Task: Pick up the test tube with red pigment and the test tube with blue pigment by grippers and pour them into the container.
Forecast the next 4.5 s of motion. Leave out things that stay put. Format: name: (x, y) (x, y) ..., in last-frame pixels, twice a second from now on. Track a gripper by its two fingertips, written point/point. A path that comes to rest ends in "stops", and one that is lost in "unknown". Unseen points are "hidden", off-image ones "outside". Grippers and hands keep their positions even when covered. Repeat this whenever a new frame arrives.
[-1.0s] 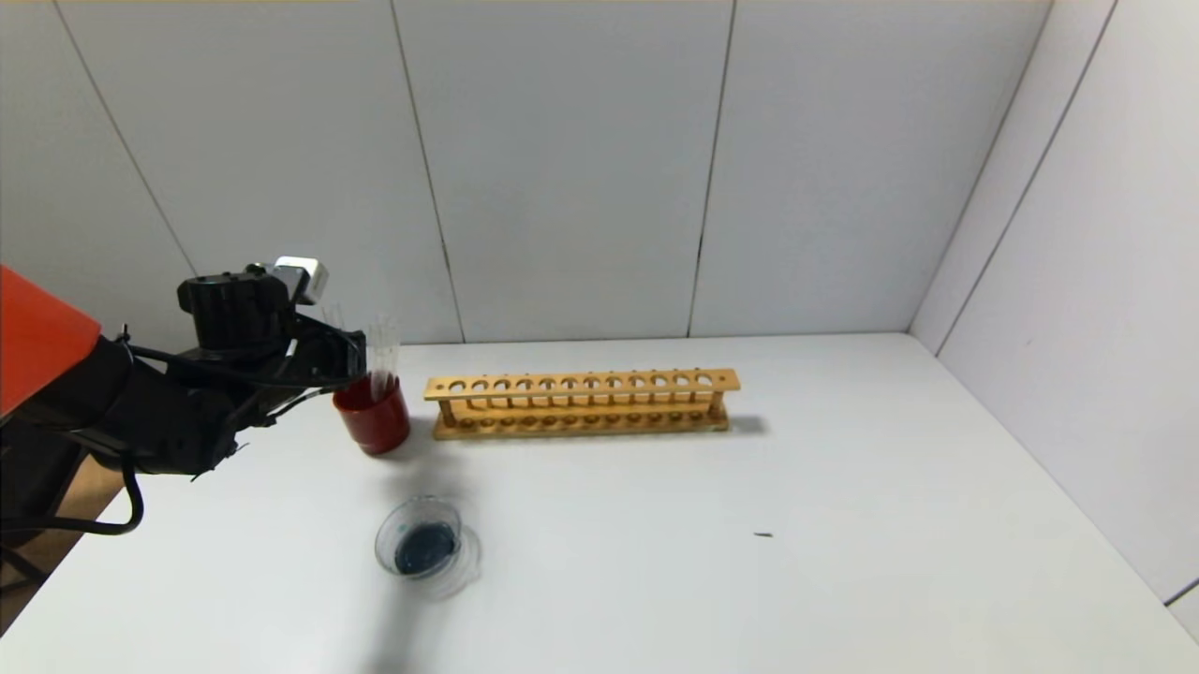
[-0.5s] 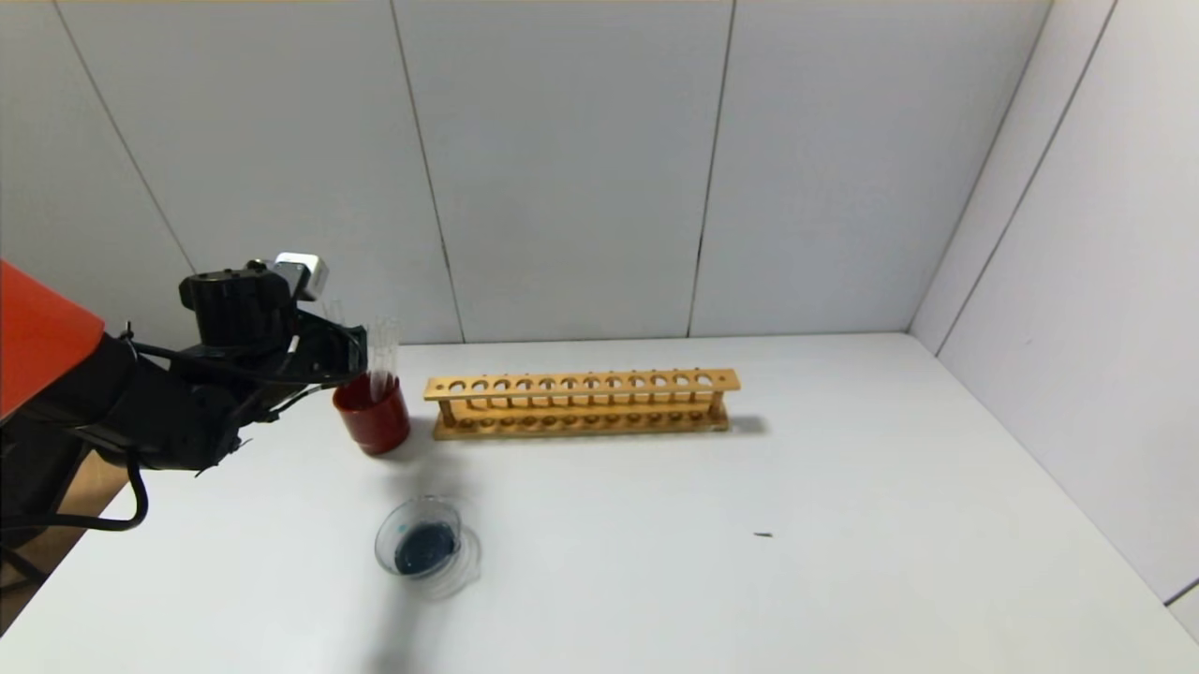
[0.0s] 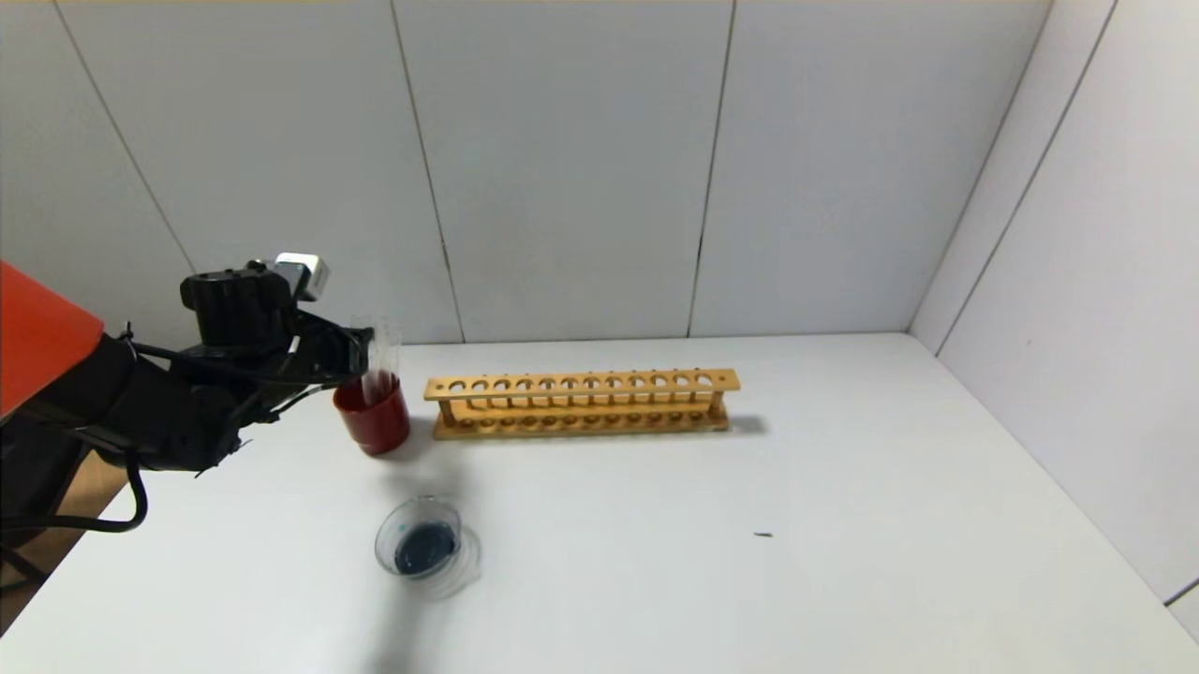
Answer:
robot's left gripper: (334, 324)/(367, 326) (308, 315)/(384, 319) (301, 308)/(379, 313) (265, 268)/(353, 273) (103, 279)/(233, 285) outside/(57, 515) outside outside outside outside

